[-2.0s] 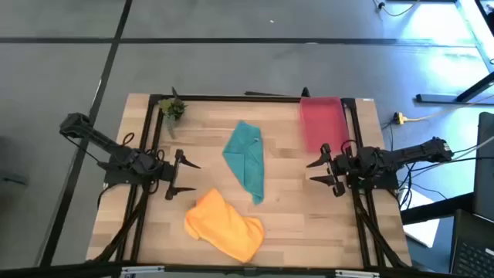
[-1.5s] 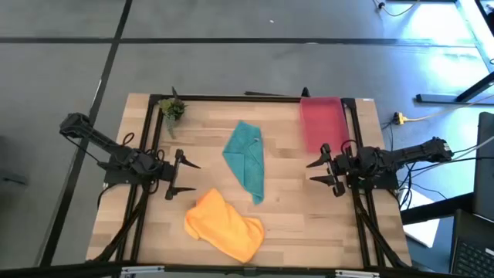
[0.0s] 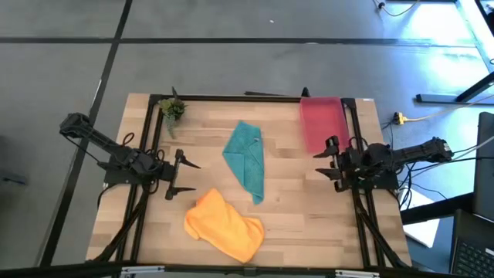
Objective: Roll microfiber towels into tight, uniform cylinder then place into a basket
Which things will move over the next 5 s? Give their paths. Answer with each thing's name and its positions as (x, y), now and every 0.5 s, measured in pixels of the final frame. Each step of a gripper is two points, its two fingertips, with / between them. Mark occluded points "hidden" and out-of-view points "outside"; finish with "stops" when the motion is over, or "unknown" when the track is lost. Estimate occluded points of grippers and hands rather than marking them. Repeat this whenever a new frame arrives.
robot's left gripper: (201, 170)/(196, 189) (201, 170)/(196, 189) (201, 170)/(196, 189) (198, 156)/(198, 177) (196, 145)/(198, 166) (194, 148)/(197, 166) (193, 141)/(198, 159) (191, 135)/(199, 151) (195, 141)/(199, 153) (202, 150)/(204, 156) (202, 150)/(204, 156)
robot's right gripper: (317, 170)/(315, 158) (334, 180)/(327, 168) (320, 167)/(319, 164) (316, 160)/(316, 159) (299, 156)/(299, 156) (291, 149)/(291, 149) (291, 145)/(291, 145) (291, 143)/(291, 143) (291, 143)/(291, 143) (277, 147)/(277, 146) (264, 153)/(265, 147)

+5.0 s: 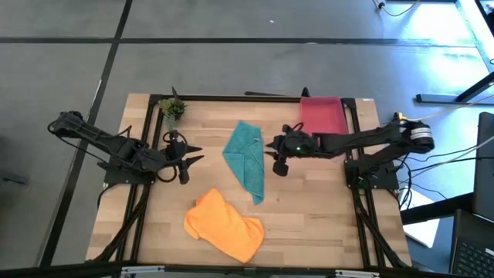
robot's right gripper: (264, 153)/(265, 147) (251, 154)/(252, 148) (249, 152)/(250, 146) (250, 153)/(251, 147) (251, 152)/(252, 148) (253, 151)/(254, 147) (252, 152)/(254, 146) (253, 151)/(253, 150) (248, 146)/(248, 146) stops

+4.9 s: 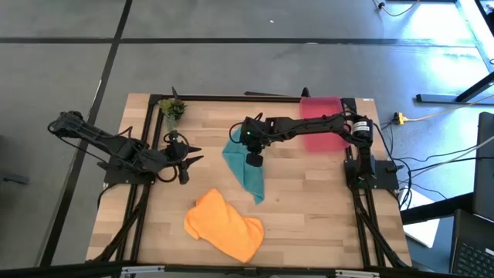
robot's right gripper: (247, 149)/(248, 146) (247, 152)/(248, 147) (249, 151)/(250, 145) (250, 152)/(250, 148) (250, 152)/(251, 149) (248, 151)/(249, 145) (252, 150)/(254, 144) (252, 147)/(252, 146) (253, 141)/(253, 141) (262, 139)/(262, 139) (269, 144)/(270, 143)

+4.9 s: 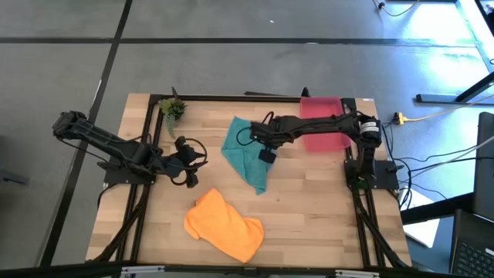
robot's left gripper: (206, 156)/(208, 162) (206, 156)/(208, 162) (215, 150)/(216, 155) (230, 151)/(230, 156) (243, 149)/(243, 153) (241, 149)/(240, 154) (240, 152)/(240, 155) (240, 155)/(240, 155) (239, 156)/(239, 156) (234, 150)/(234, 150) (236, 144)/(236, 144)
robot's right gripper: (270, 142)/(270, 142) (267, 144)/(269, 140) (268, 141)/(270, 135) (269, 153)/(271, 147) (270, 155)/(271, 149) (271, 155)/(273, 149) (271, 155)/(273, 149) (272, 155)/(273, 149) (267, 170)/(267, 165) (265, 182)/(265, 173) (261, 182)/(262, 173)

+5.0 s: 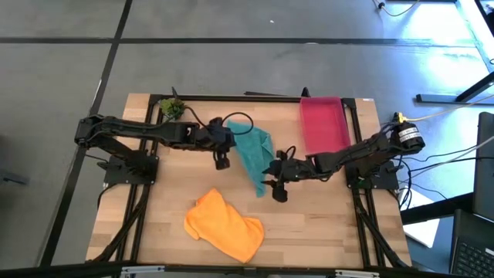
teal microfiber towel: (252, 153) (252, 153) (253, 153) (254, 152) (255, 152) (256, 152) (256, 152) (256, 151) (254, 148) (250, 139) (247, 129)
robot's left gripper: (236, 144)/(236, 144) (237, 142)/(237, 142) (238, 142)/(238, 142) (238, 137)/(238, 137) (241, 133)/(241, 133) (240, 127)/(240, 127) (240, 126)/(240, 126) (240, 126)/(240, 126) (234, 127)/(234, 127) (221, 127)/(221, 127) (214, 108)/(214, 108)
robot's right gripper: (261, 182)/(262, 173) (252, 179)/(253, 171) (249, 174)/(252, 166) (249, 171)/(253, 163) (250, 172)/(254, 165) (249, 176)/(254, 169) (251, 183)/(255, 177) (252, 184)/(255, 181) (259, 171)/(259, 171) (273, 138)/(273, 138) (279, 120)/(279, 120)

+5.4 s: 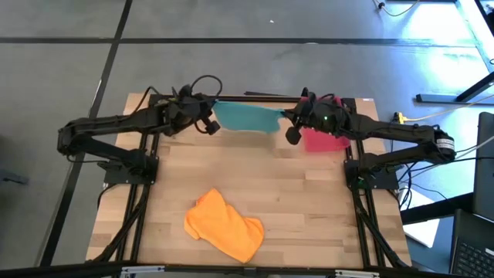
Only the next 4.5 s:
teal microfiber towel: (247, 117) (251, 113) (248, 128) (245, 141) (244, 151) (243, 155) (243, 153) stops
robot's left gripper: (216, 101)/(216, 101) (220, 96)/(220, 96) (218, 127)/(218, 127) (217, 151)/(217, 151) (209, 171)/(209, 171) (209, 166)/(209, 166) (209, 150)/(209, 150) (211, 145)/(211, 145) (213, 141)/(213, 141) (213, 138)/(213, 139)
robot's right gripper: (281, 111)/(281, 111) (285, 99)/(285, 99) (276, 130)/(276, 130) (274, 154)/(274, 154) (275, 180)/(275, 179) (274, 172)/(274, 172) (274, 155)/(274, 155) (272, 144)/(272, 144) (272, 140)/(272, 139) (270, 140)/(271, 136)

